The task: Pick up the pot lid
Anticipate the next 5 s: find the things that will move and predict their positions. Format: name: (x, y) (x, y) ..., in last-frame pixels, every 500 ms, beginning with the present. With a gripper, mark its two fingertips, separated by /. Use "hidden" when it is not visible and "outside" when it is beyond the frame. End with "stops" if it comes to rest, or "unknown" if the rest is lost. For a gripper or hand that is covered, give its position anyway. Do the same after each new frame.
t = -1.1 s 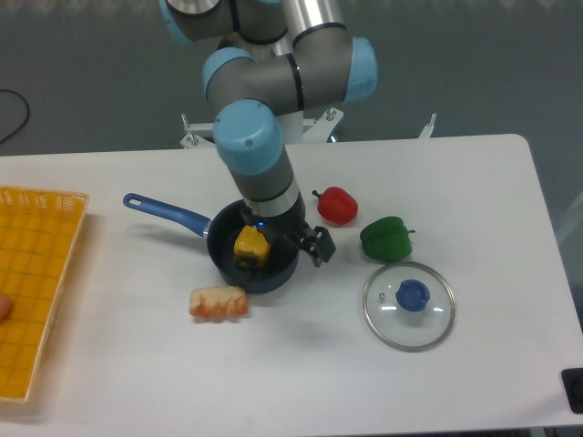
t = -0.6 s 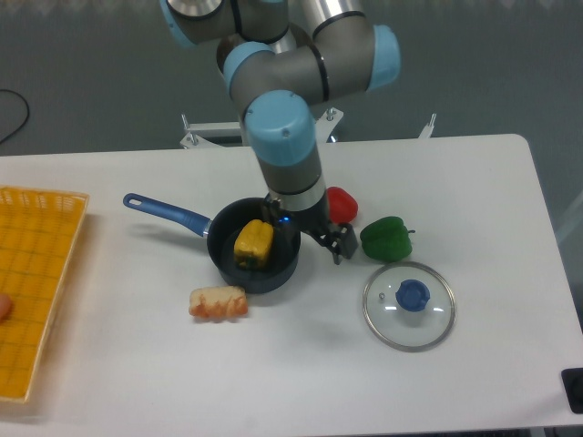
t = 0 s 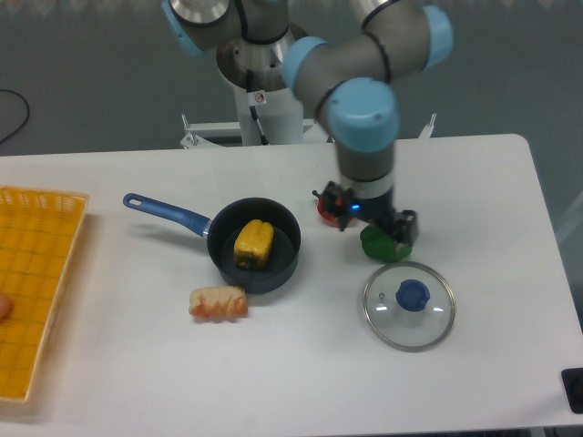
gripper: (390, 249)/(341, 233) (436, 239)/(391, 216) (445, 262)/(401, 239) (449, 294)/(403, 271) (443, 299)/(399, 277) (434, 304)/(391, 282) (433, 306)/(392, 284) (432, 308)/(390, 285) (425, 308)/(391, 290) (424, 306)/(396, 290) (427, 304)/(401, 291)

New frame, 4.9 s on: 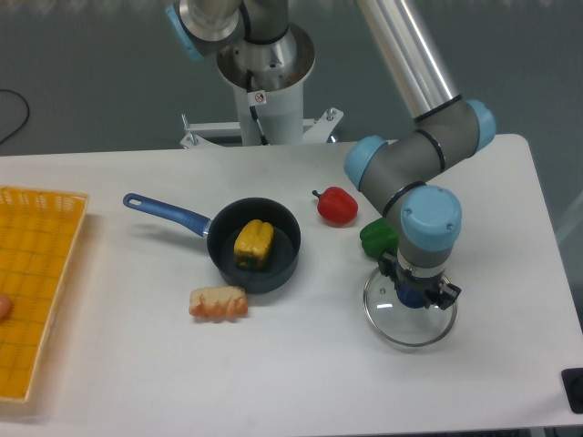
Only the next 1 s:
glass pot lid with blue knob: (410, 303) (404, 291) (385, 280)
gripper: (424, 305)/(399, 291) (422, 290)/(396, 275) (399, 280)/(374, 264)

